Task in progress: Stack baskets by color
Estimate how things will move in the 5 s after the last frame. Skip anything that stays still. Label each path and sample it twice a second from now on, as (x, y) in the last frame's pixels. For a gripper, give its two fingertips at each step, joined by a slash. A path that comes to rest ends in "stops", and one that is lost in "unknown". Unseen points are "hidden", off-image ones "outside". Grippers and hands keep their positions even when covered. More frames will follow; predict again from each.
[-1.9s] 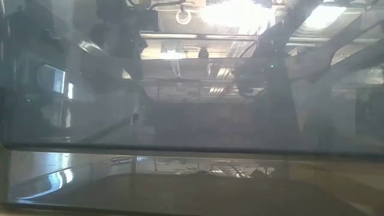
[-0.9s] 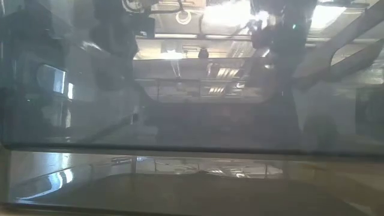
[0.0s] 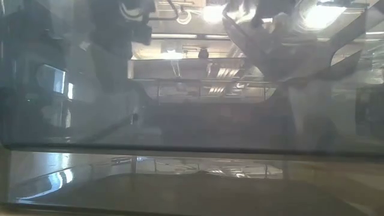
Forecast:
stack of smoky gray plastic baskets: (207, 131) (207, 131) (207, 131) (207, 131) (207, 131) (207, 131) (207, 131) (207, 131) (208, 131) (224, 123) (252, 110)
clear plastic basket: (277, 37) (258, 23) (251, 17) (252, 8) (250, 3) (247, 0) (248, 0) (251, 0) (256, 7) (261, 28) (259, 44)
robot's left gripper: (126, 74)/(125, 74) (105, 79)/(104, 79) (98, 78)/(98, 77) (98, 78)/(99, 77) (98, 78)/(99, 77) (98, 78)/(98, 77) (95, 78)/(94, 76) (94, 78)/(94, 76) (91, 76)/(90, 73) stops
robot's right gripper: (253, 27)/(253, 27) (235, 11)/(235, 11) (230, 8)/(230, 8) outside outside outside outside outside outside outside (231, 9)/(231, 9)

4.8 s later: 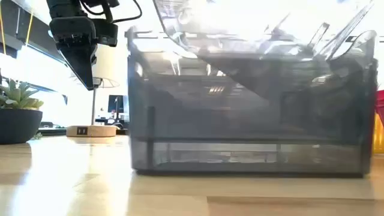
stack of smoky gray plastic baskets: (252, 109) (251, 110) (251, 111) (255, 111) (260, 112) (264, 112) stops
clear plastic basket: (261, 41) (256, 50) (252, 60) (258, 62) (264, 64) (266, 76) (265, 87) (264, 94) stops
robot's left gripper: (91, 76)/(90, 73) (91, 76)/(91, 73) (91, 76)/(91, 73) (91, 76)/(91, 73) (91, 76)/(91, 73) (92, 76)/(92, 74) (92, 76)/(91, 74) (94, 76)/(92, 74) (118, 57)/(115, 52) (96, 46)/(90, 36) (78, 33)/(67, 22)
robot's right gripper: outside (232, 31)/(232, 31) (240, 68)/(240, 68) (254, 71)/(254, 71) (259, 62)/(259, 62) (264, 74)/(264, 74) (265, 76)/(261, 77) (238, 36)/(234, 46) (224, 3)/(221, 10) outside outside/(217, 1)

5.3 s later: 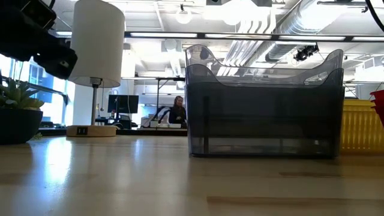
robot's right gripper: outside/(217, 1) outside outside (289, 1)/(286, 8) (302, 6)/(295, 15) (312, 22)/(302, 31) (317, 38)/(306, 46) (321, 47)/(310, 55) stops

